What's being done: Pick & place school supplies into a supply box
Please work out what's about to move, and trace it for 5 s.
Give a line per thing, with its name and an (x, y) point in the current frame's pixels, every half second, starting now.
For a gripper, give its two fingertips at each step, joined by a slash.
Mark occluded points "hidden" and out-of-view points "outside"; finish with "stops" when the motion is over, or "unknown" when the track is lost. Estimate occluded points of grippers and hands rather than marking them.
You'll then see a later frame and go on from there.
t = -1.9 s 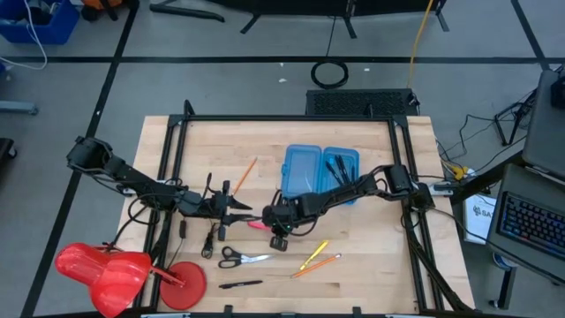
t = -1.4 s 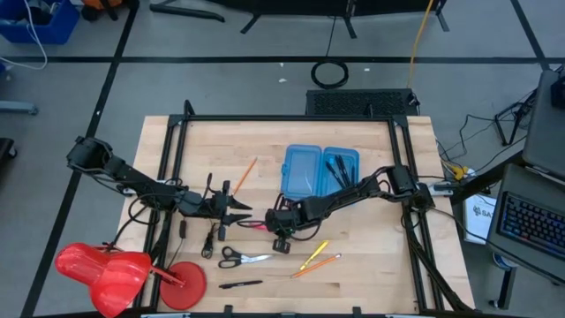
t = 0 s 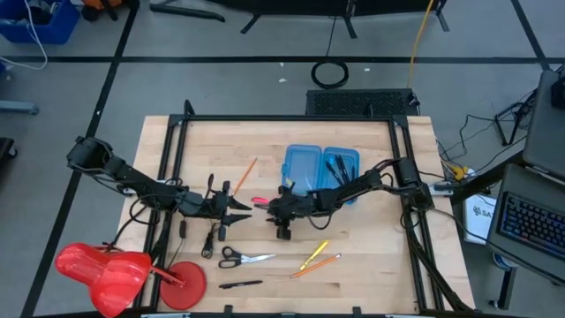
robot's right gripper: (265, 220)/(266, 214) (266, 211)/(267, 202) (268, 208)/(270, 199) (268, 215)/(270, 207) (269, 208)/(271, 200) (266, 205)/(269, 198) (267, 205)/(271, 198) (270, 204)/(273, 199) (271, 204)/(271, 203) (268, 207)/(268, 206) (266, 206)/(266, 205)

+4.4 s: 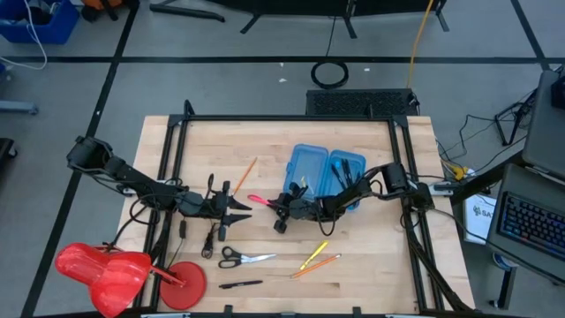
pink pen: (262, 201) (260, 202) (259, 202) (266, 193) (301, 177) (328, 174) (340, 176) (345, 177) stops
robot's right gripper: (268, 206)/(269, 205) (266, 207)/(267, 206) (265, 207)/(265, 205) (267, 199)/(267, 198) (307, 178)/(308, 177) (331, 180)/(332, 179) (343, 179)/(344, 179) (339, 181)/(345, 179) (320, 186)/(324, 182) (310, 226)/(310, 218) (322, 253)/(320, 245)

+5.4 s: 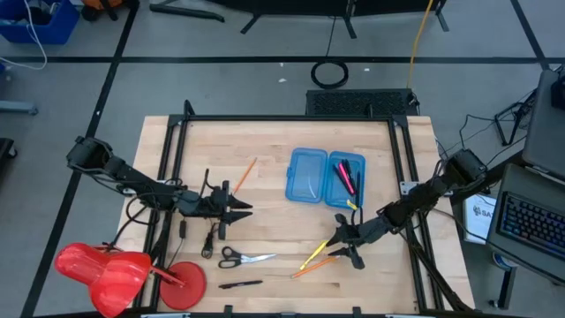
yellow pen: (314, 254) (314, 254) (314, 254) (313, 252) (313, 251) (311, 243) (310, 234) (310, 222) (315, 200) (327, 183) (331, 183)
robot's left gripper: (253, 207)/(253, 213) (253, 206)/(253, 211) (252, 209)/(252, 214) (249, 210)/(250, 215) (249, 210)/(250, 215) (249, 210)/(250, 215) (251, 209)/(251, 214) (251, 209)/(252, 214) (251, 206)/(252, 211) (249, 199)/(251, 204) (249, 195)/(251, 200)
robot's right gripper: (327, 255)/(324, 247) (326, 253)/(323, 245) (319, 255)/(315, 242) (318, 252)/(314, 241) (319, 249)/(317, 244) (316, 248)/(315, 246) (313, 243)/(313, 241) (312, 224)/(312, 221) (316, 203)/(317, 201) (328, 186)/(330, 185) (339, 185)/(341, 184)

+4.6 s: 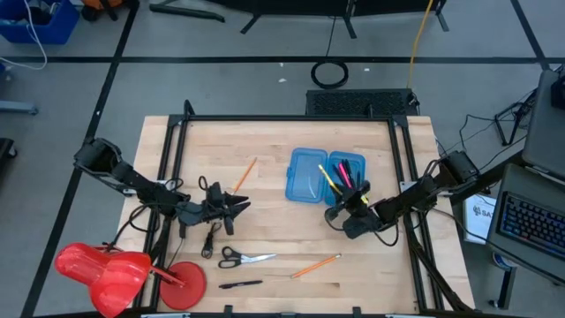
robot's right gripper: (330, 185)/(332, 184) (340, 185)/(342, 184) (337, 188)/(343, 185) (324, 195)/(329, 190) (314, 234)/(314, 225) (325, 263)/(322, 254) (328, 266)/(325, 257) (323, 264)/(321, 256) (324, 263)/(322, 257) (323, 261)/(322, 260) (320, 259)/(320, 259)

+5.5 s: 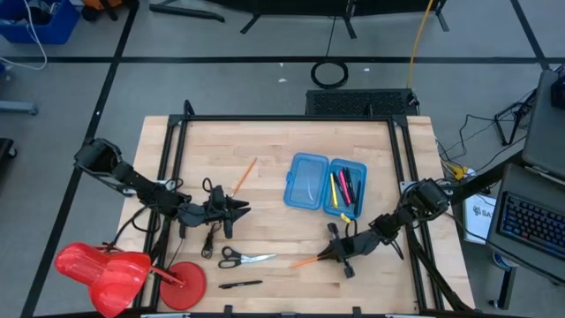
orange pencil: (315, 259) (317, 234) (320, 208) (333, 194) (340, 188) (343, 184) (344, 185) (344, 185) (345, 191) stops
robot's left gripper: (250, 204)/(251, 209) (250, 204)/(251, 209) (250, 204)/(251, 209) (250, 204)/(251, 209) (249, 202)/(251, 207) (249, 197)/(250, 202) (249, 188)/(252, 192) stops
robot's right gripper: (317, 259)/(317, 258) (314, 244)/(314, 243) (322, 211)/(322, 211) (333, 195)/(334, 195) (339, 188)/(339, 188) (343, 184)/(344, 184) (342, 183)/(342, 182) (344, 185)/(344, 185) (343, 189)/(345, 188) (336, 190)/(341, 188) (324, 192)/(328, 189)

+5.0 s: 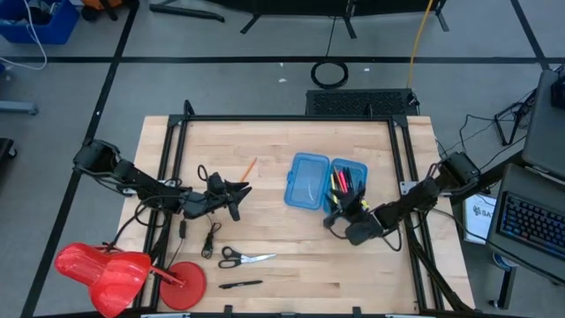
robot's left gripper: (249, 183)/(252, 187) (249, 183)/(252, 187) (249, 180)/(252, 183) (251, 184)/(254, 188) (253, 189)/(255, 193) (252, 198)/(254, 203) (249, 176)/(252, 180) (247, 173)/(251, 176) (249, 167)/(252, 171) (254, 182)/(256, 186) (256, 186)/(258, 189)
robot's right gripper: (324, 192)/(328, 189) (303, 228)/(303, 222) (302, 226)/(302, 220) (298, 236)/(297, 230) (281, 245)/(280, 240) (282, 253)/(281, 248) (275, 235)/(274, 229) (282, 219)/(282, 214) (279, 215)/(279, 210) (292, 235)/(291, 229) (292, 237)/(291, 231)

